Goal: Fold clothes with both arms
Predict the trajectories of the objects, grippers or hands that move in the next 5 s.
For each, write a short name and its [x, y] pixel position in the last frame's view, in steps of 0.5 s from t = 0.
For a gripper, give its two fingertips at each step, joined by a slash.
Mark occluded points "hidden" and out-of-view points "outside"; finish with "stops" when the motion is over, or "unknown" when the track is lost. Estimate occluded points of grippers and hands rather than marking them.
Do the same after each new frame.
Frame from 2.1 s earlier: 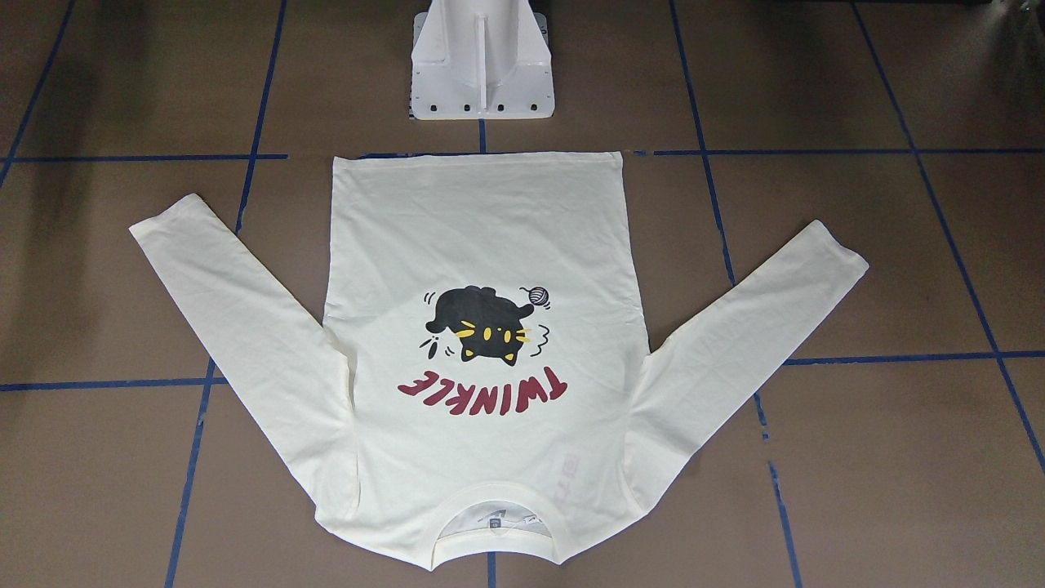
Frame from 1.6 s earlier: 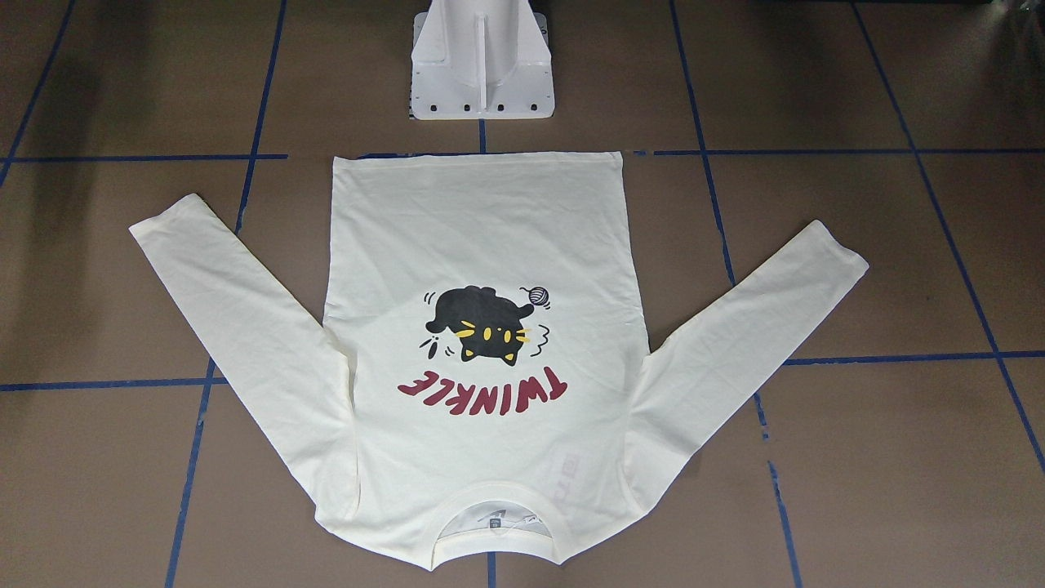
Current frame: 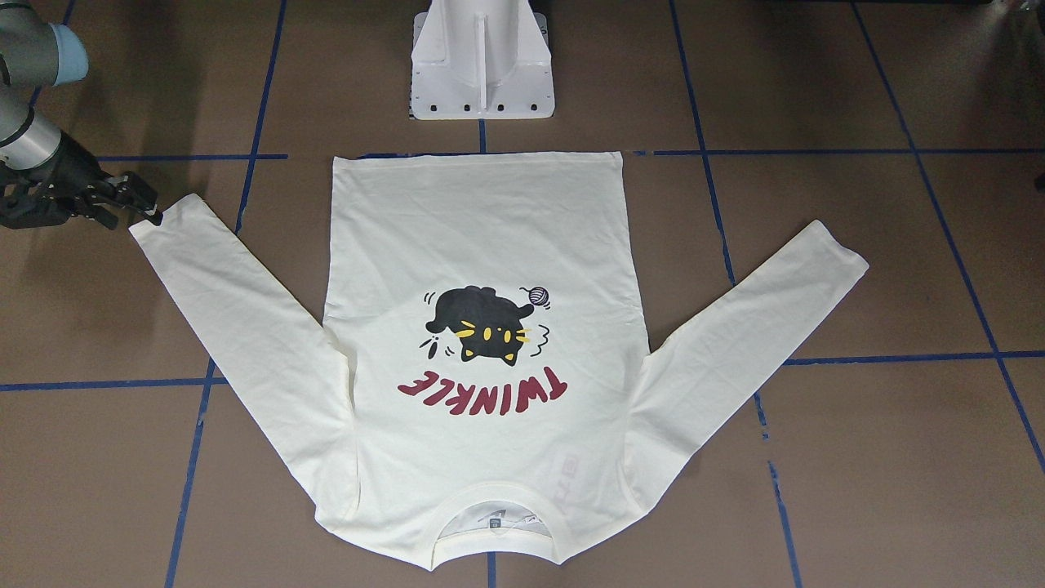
white long-sleeved cat shirt: [488, 354] [488, 354] [488, 354] [488, 354] [489, 355] [491, 356] [496, 357] [508, 361] stops
robot's right gripper: [160, 223]/[117, 226] [152, 228]/[114, 230] [148, 231]/[120, 232] [145, 232]/[125, 233] [141, 234]/[141, 234] [180, 210]/[180, 210] [279, 241]/[279, 241] [451, 266]/[451, 266] [607, 282]/[607, 282] [647, 282]/[647, 282] [672, 290]/[650, 289]

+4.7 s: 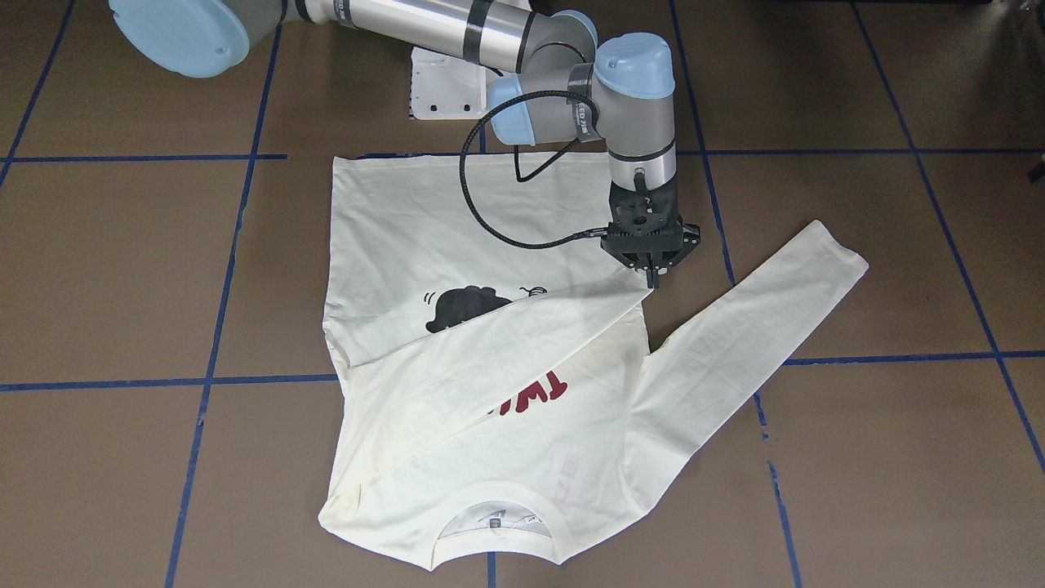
robot's left gripper: outside/[1034, 182] outside/[1027, 183] [1016, 224]/[961, 208] [931, 260]/[878, 251] [909, 286]/[861, 281] [886, 279]/[843, 274] [880, 272]/[842, 268] [868, 271]/[843, 267] [834, 264]/[833, 264] [762, 276]/[761, 276] [564, 293]/[562, 293]
robot's right gripper: [654, 286]/[653, 286] [682, 291]/[641, 289] [562, 319]/[514, 313] [349, 305]/[304, 302] [278, 292]/[234, 292] [274, 291]/[229, 291] [275, 289]/[230, 290] [276, 288]/[230, 289] [273, 289]/[227, 289] [265, 288]/[219, 288] [250, 278]/[195, 277]

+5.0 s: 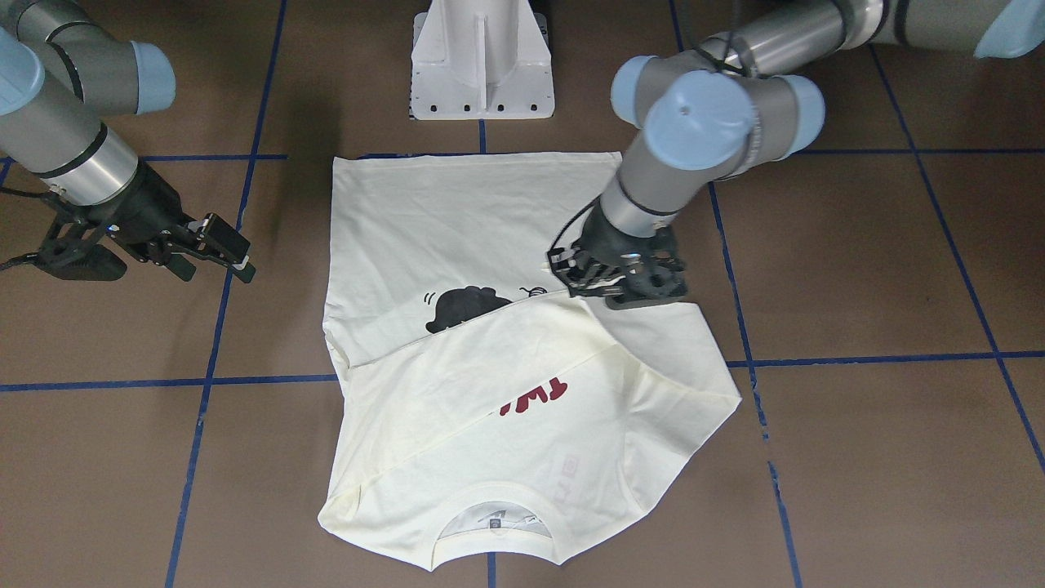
robot's left gripper: [577, 292]/[576, 293] [396, 288]/[395, 288] [349, 281]/[348, 281] [341, 295]/[340, 295] [340, 303]/[329, 304] [409, 264]/[382, 267] [539, 228]/[515, 227] [587, 213]/[556, 208] [591, 213]/[558, 208] [591, 214]/[558, 209] [601, 206]/[568, 203]
robot's right gripper: [251, 278]/[196, 277] [239, 273]/[184, 271] [225, 264]/[170, 262] [176, 247]/[120, 246] [166, 246]/[110, 246] [221, 238]/[170, 236] [325, 195]/[283, 191] [356, 166]/[321, 159] [356, 166]/[329, 159] [343, 166]/[340, 166] [346, 161]/[345, 160]

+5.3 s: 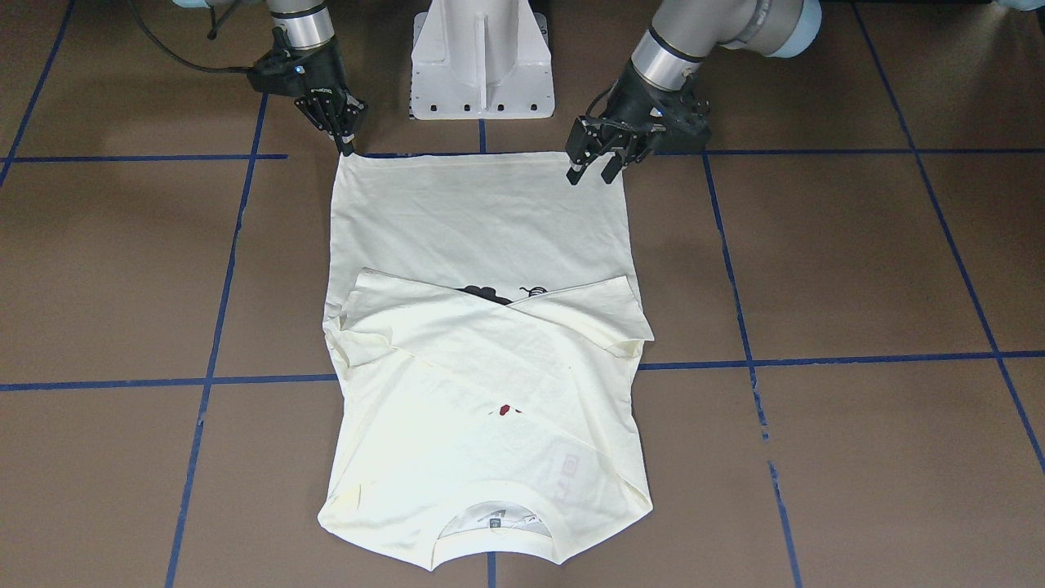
white long-sleeved cat shirt: [485, 356] [485, 356] [485, 356] [485, 356] [485, 356] [485, 343] [485, 337] [485, 346] [488, 372] [491, 397] [494, 409]
robot's left gripper: [602, 182]/[570, 183] [613, 143]/[582, 150] [625, 149]/[596, 157] [625, 153]/[602, 160] [614, 156]/[612, 157] [610, 143]/[610, 143] [613, 107]/[612, 107] [612, 173]/[612, 173] [631, 240]/[631, 240] [658, 321]/[657, 321] [691, 390]/[691, 390]
robot's right gripper: [348, 156]/[347, 156] [349, 155]/[349, 155] [348, 155]/[347, 155] [347, 156]/[346, 155] [346, 156]/[346, 156] [343, 151]/[342, 151] [327, 139]/[326, 139] [329, 184]/[327, 184] [334, 268]/[333, 268] [318, 359]/[317, 359] [321, 441]/[320, 441]

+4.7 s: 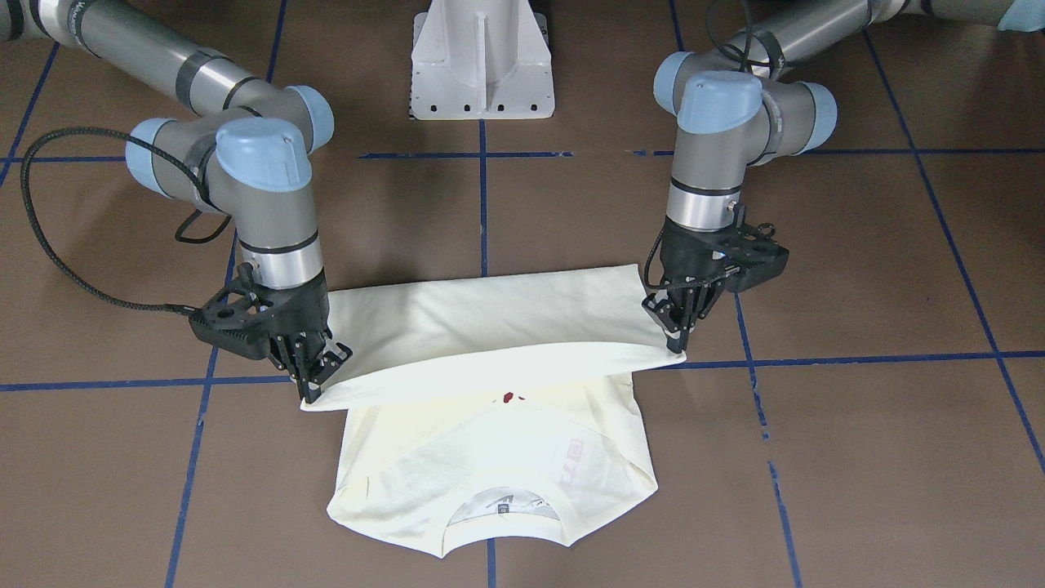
white long-sleeved cat shirt: [491, 407] [496, 411] [500, 415] [503, 418] [502, 418] [502, 418] [501, 418] [498, 411] [494, 405] [450, 329] [397, 238]
robot's left gripper: [673, 350]/[673, 350] [697, 408]/[697, 408] [704, 429]/[704, 429] [706, 431]/[703, 431] [722, 430]/[702, 438] [713, 421]/[692, 428] [709, 418]/[689, 424] [706, 418]/[686, 424] [704, 417]/[684, 424] [668, 389]/[647, 394] [610, 326]/[583, 328]
robot's right gripper: [313, 395]/[311, 395] [330, 458]/[329, 457] [321, 476]/[320, 476] [326, 478]/[323, 477] [339, 466]/[317, 457] [338, 365]/[308, 355] [346, 335]/[313, 322] [347, 328]/[328, 320] [341, 300]/[340, 300] [338, 166]/[337, 166] [366, 69]/[357, 69]

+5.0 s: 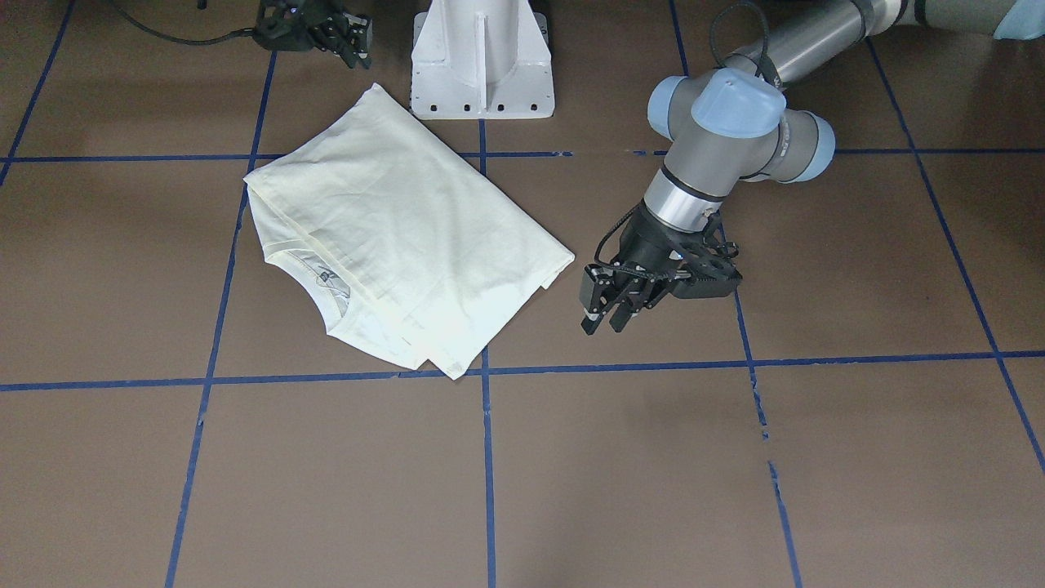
white long-sleeved cat shirt: [397, 238] [397, 238] [397, 238] [397, 238] [398, 239] [435, 268] [467, 315] [493, 356] stops
robot's left gripper: [614, 332]/[587, 334] [569, 251]/[545, 254] [571, 244]/[551, 250] [575, 253]/[558, 259] [569, 262]/[568, 262] [596, 307]/[595, 307] [603, 441]/[602, 441] [581, 419]/[567, 423] [590, 363]/[558, 370] stops
robot's right gripper: [364, 69]/[358, 69] [352, 125]/[312, 120] [340, 168]/[299, 160] [340, 176]/[299, 167] [339, 179]/[298, 170] [340, 180]/[299, 171] [357, 174]/[317, 168] [386, 175]/[344, 169] [420, 202]/[379, 194] [432, 214]/[399, 205] [433, 217]/[402, 208]

